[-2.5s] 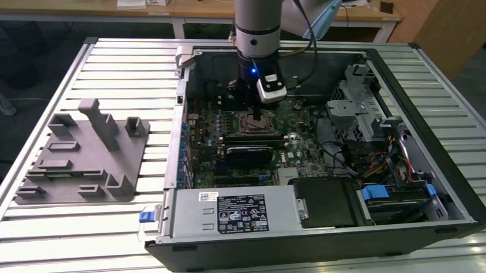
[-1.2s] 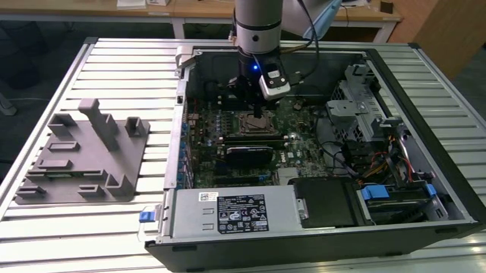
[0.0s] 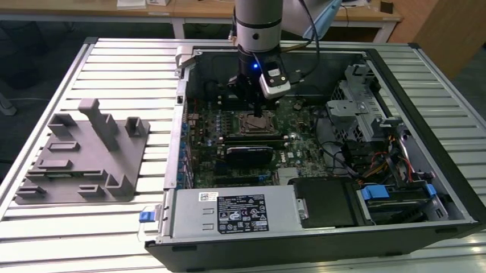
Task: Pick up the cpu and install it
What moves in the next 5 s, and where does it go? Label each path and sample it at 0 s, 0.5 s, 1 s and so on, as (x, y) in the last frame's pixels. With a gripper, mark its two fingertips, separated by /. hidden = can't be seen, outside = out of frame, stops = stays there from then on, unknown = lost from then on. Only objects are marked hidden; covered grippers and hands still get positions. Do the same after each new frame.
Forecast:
gripper: (258, 115)/(257, 115) (258, 115)/(257, 115) (258, 115)/(257, 115) (258, 116)/(258, 116) (258, 118)/(258, 117) (258, 120)/(258, 120) (259, 122)/(258, 122) (259, 124)/(259, 124) (259, 125)/(259, 125) stops

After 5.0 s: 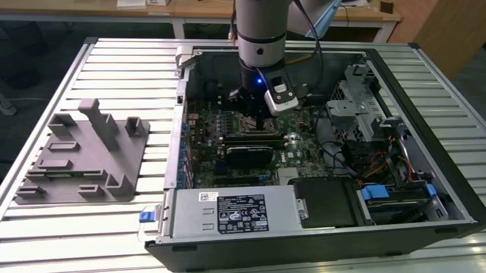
gripper: (260, 128)/(259, 127) (258, 127)/(258, 127) (255, 128)/(255, 128) (253, 129)/(253, 129) (252, 130)/(252, 130) (252, 131)/(252, 131) (252, 131)/(252, 131) (251, 131)/(251, 131) (250, 132)/(250, 132) stops

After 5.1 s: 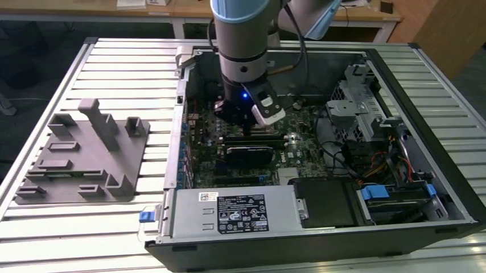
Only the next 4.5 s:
gripper: (246, 133)/(246, 133) (244, 133)/(244, 133) (243, 133)/(243, 133) (242, 133)/(242, 133) (241, 132)/(241, 132) (239, 132)/(239, 132) (237, 131)/(237, 131) stops

